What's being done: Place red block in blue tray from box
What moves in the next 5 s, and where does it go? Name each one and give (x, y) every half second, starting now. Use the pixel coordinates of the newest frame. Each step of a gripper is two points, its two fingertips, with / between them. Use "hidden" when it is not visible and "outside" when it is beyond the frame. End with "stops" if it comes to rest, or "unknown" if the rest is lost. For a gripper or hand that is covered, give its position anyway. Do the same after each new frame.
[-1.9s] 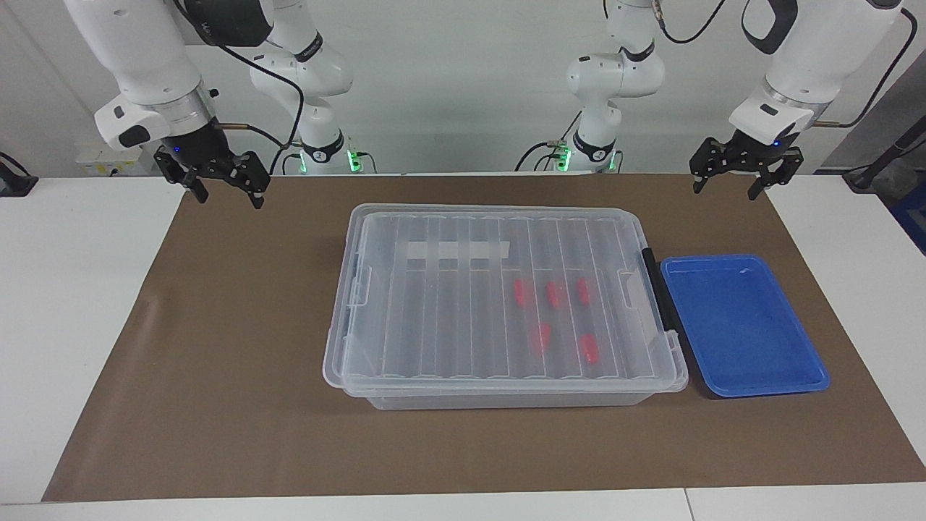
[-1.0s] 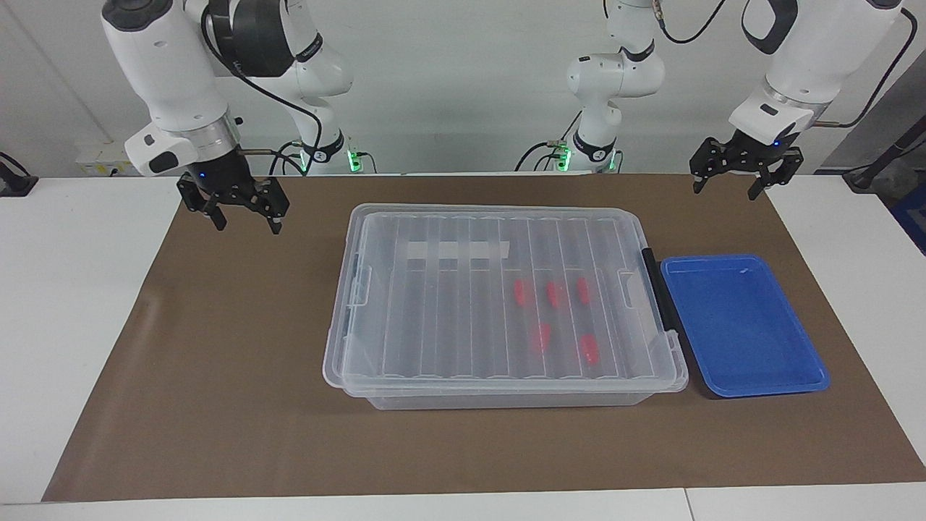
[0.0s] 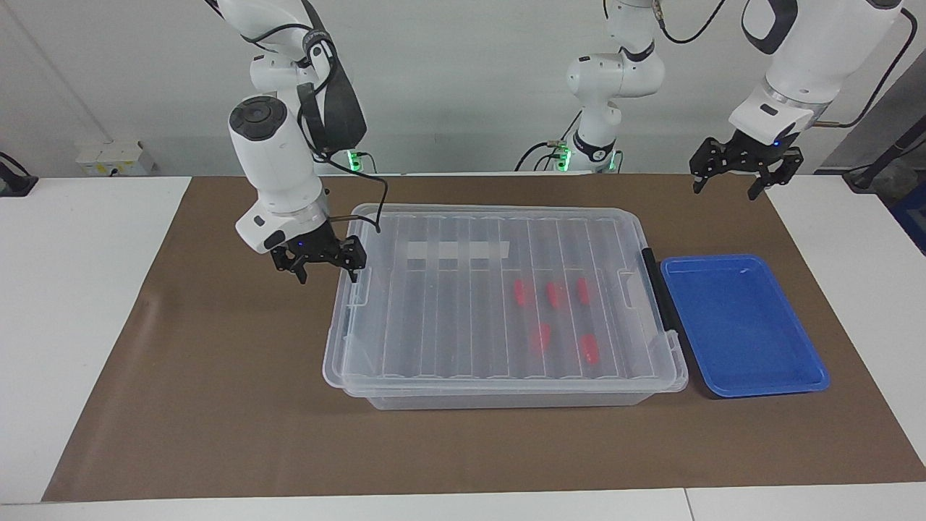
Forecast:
clear plastic lid: (502, 298) (502, 298) (501, 298) (467, 298) (424, 297) (378, 297) stops
robot's left gripper: (701, 189)/(752, 194) (701, 189)/(752, 194) (701, 189)/(752, 194) (701, 189)/(752, 194) (696, 191)/(746, 192) (655, 209)/(697, 199) (594, 265)/(637, 257) (573, 305)/(615, 298) (576, 338)/(616, 330) (575, 348)/(613, 341) (570, 349)/(608, 341)
robot's right gripper: (306, 280)/(352, 279) (312, 279)/(357, 278) (304, 281)/(350, 278) (270, 287)/(317, 280) (232, 290)/(280, 278) (184, 288)/(233, 269) (168, 286)/(217, 265) (167, 260)/(220, 247) (199, 216)/(250, 217) (196, 196)/(248, 202) (201, 196)/(253, 201)

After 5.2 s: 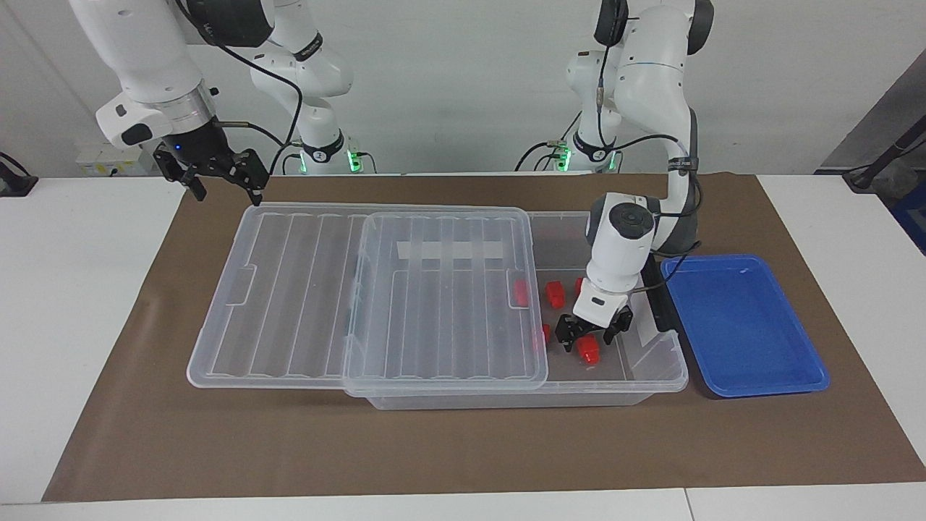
red block: (587, 349) (589, 348) (596, 334) (610, 300) (671, 269) (730, 261) (749, 278) (750, 299) (739, 309) (725, 311) (720, 311)
robot's left gripper: (569, 349)/(606, 342) (579, 350)/(593, 348) (585, 341)/(600, 338) (598, 302)/(613, 298) (655, 259)/(671, 255) (729, 251)/(746, 252) (735, 276)/(753, 277) (744, 294)/(760, 295) (725, 310)/(739, 310) (716, 310)/(730, 309) (711, 310)/(727, 309)
robot's right gripper: (204, 196)/(256, 201) (205, 197)/(257, 202) (205, 197)/(257, 202) (205, 197)/(257, 202) (205, 197)/(257, 202) (205, 197)/(257, 202) (205, 197)/(257, 202) (205, 197)/(257, 202) (205, 197)/(257, 202) (199, 223)/(229, 227) (193, 265)/(194, 265)

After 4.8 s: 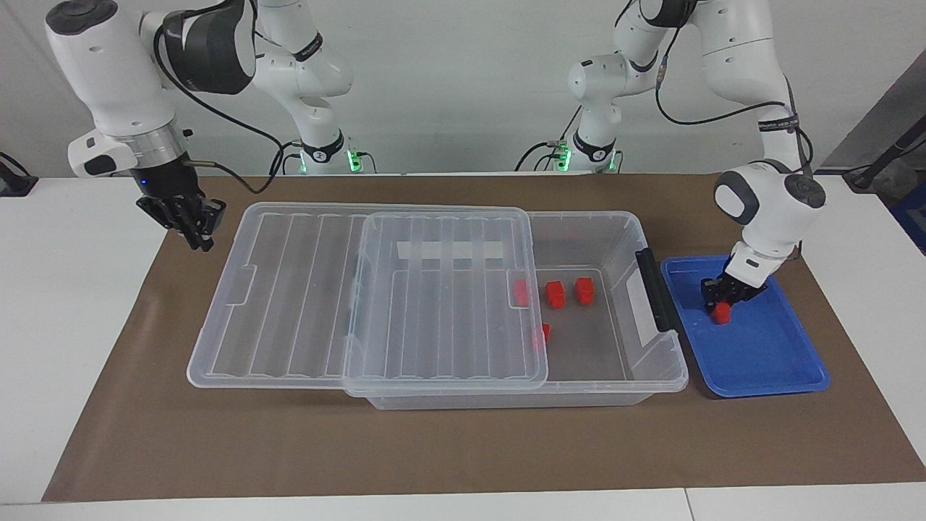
clear plastic lid: (372, 297) (372, 297) (372, 297) (392, 297) (430, 297) (468, 297) (487, 297) (499, 297) stops
robot's left gripper: (712, 310)/(726, 309) (706, 309)/(735, 307) (723, 290)/(757, 290) (712, 249)/(761, 253) (667, 207)/(720, 217) (667, 204)/(719, 213) (670, 203)/(722, 213) (674, 204)/(726, 212) (673, 204)/(725, 213) (675, 204)/(727, 212) (685, 205)/(737, 212)
robot's right gripper: (196, 246)/(207, 248) (187, 285)/(188, 285) (197, 303)/(198, 303) (223, 305)/(223, 305) (263, 303)/(263, 303) (304, 296)/(305, 296) (322, 292)/(322, 292) (333, 289)/(334, 289) (333, 284)/(333, 284) (284, 260)/(288, 260) (223, 222)/(266, 227)

